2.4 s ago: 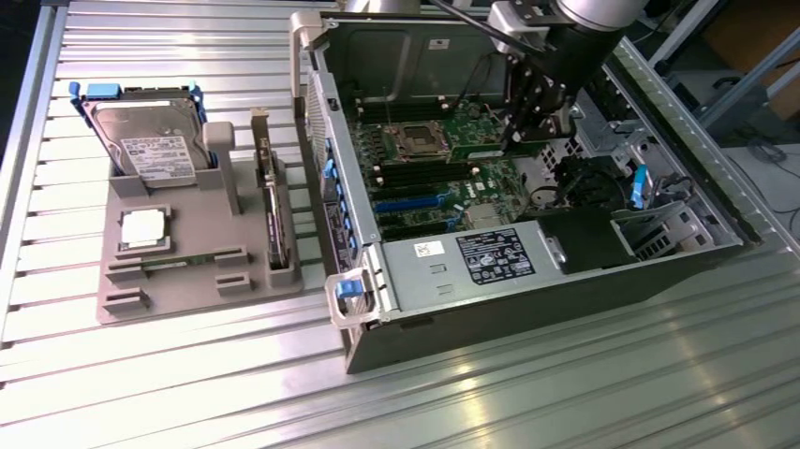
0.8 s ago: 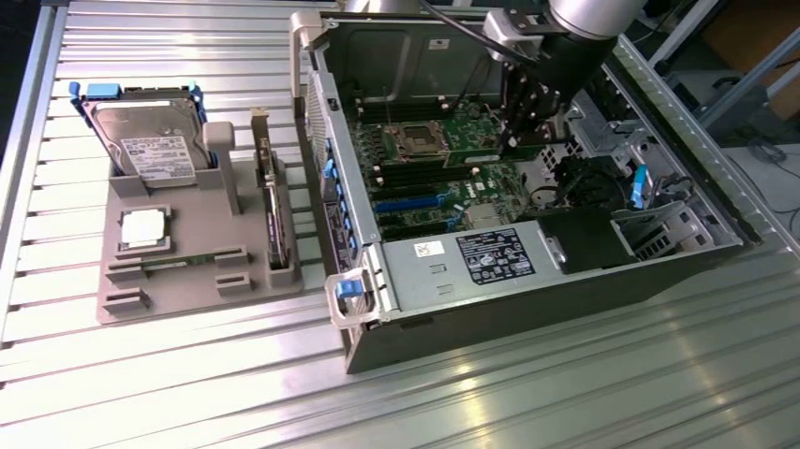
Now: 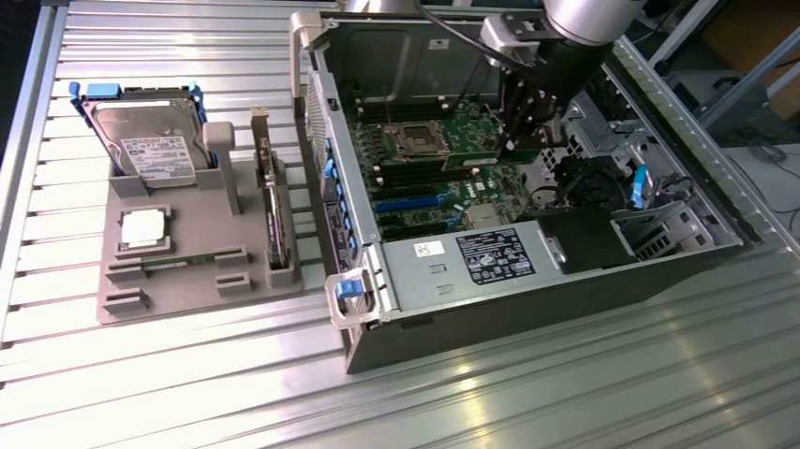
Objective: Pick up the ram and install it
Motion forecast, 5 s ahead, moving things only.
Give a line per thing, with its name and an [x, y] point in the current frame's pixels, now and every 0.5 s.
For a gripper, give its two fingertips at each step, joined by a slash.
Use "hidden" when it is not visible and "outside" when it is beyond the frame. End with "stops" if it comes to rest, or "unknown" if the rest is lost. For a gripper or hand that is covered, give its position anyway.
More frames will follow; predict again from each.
green RAM stick: [492, 158] [492, 160] [491, 161] [490, 163] [489, 164] [488, 166] [487, 168] [485, 169] [484, 171] [475, 171] [467, 171]
gripper: [505, 145]/[505, 146] [503, 146]/[504, 148] [503, 148]/[503, 149] [502, 149]/[502, 151] [501, 151]/[501, 152] [500, 152]/[500, 154] [498, 154]/[499, 155] [497, 155]/[498, 157] [496, 157]/[497, 158] [496, 158]/[496, 160] [487, 160]/[488, 161]

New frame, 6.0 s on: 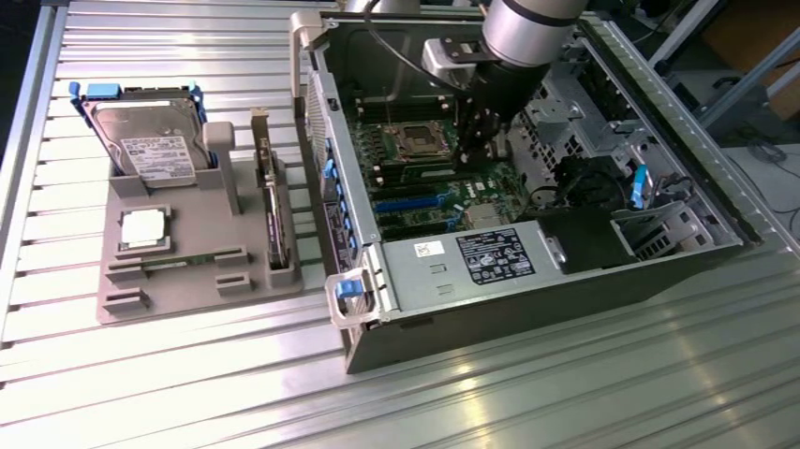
green RAM stick: [450, 171] [444, 168] [438, 166] [435, 165] [433, 166] [431, 168] stops
gripper: [459, 156]/[460, 157] [454, 153]/[455, 154] [450, 149]/[450, 150] [445, 149]/[446, 150] [442, 152]/[443, 153] [441, 154]/[441, 155] stops

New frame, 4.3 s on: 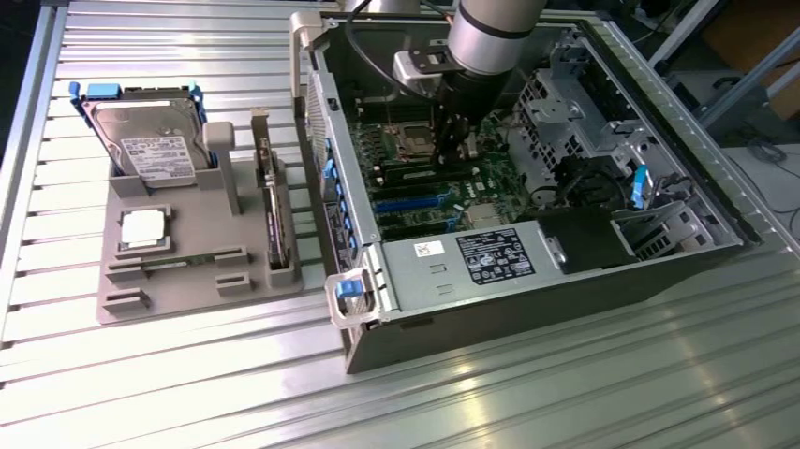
gripper: [436, 156]/[437, 158] [435, 154]/[437, 160] [437, 148]/[440, 153] [437, 145]/[437, 145] [453, 144]/[453, 144] [480, 141]/[480, 142] [500, 137]/[500, 138] [510, 124]/[510, 125] [520, 109]/[520, 109] [520, 108]/[520, 109] [507, 115]/[507, 115]

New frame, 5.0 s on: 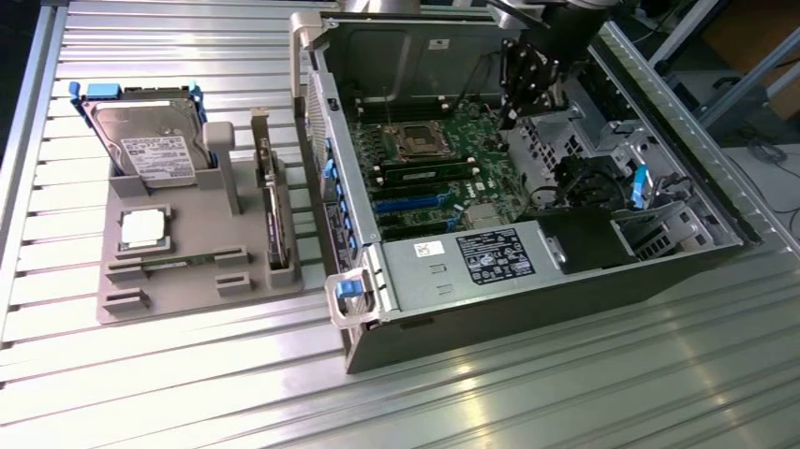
gripper: [507, 115]/[507, 115] [493, 123]/[493, 123] [484, 131]/[484, 131] [478, 141]/[478, 141] [475, 150]/[476, 150] [474, 153]/[474, 153] [474, 152]/[474, 152] [468, 149]/[468, 149] [444, 151]/[444, 151] [413, 154]/[413, 155] [397, 159]/[397, 159]

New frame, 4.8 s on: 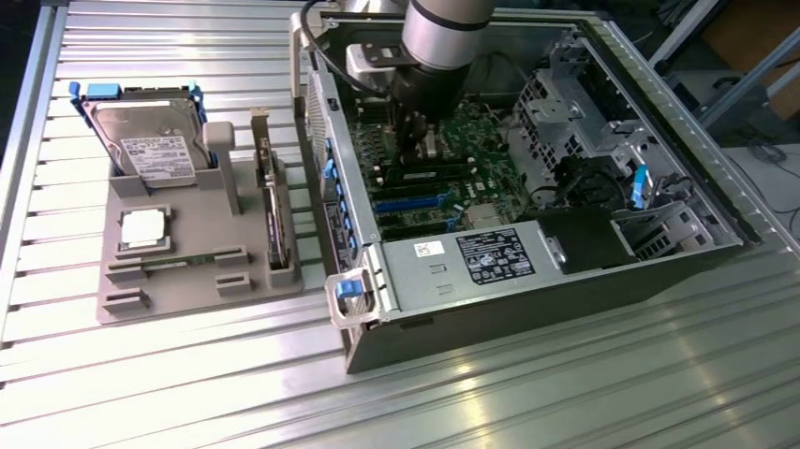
gripper: [401, 157]/[401, 157] [396, 160]/[396, 160] [397, 161]/[397, 162] [404, 156]/[404, 157] [437, 153]/[438, 154] [461, 151]/[461, 151] [479, 149]/[479, 150] [490, 147]/[490, 147] [495, 141]/[495, 141] [503, 129]/[503, 129] [506, 123]/[506, 123]

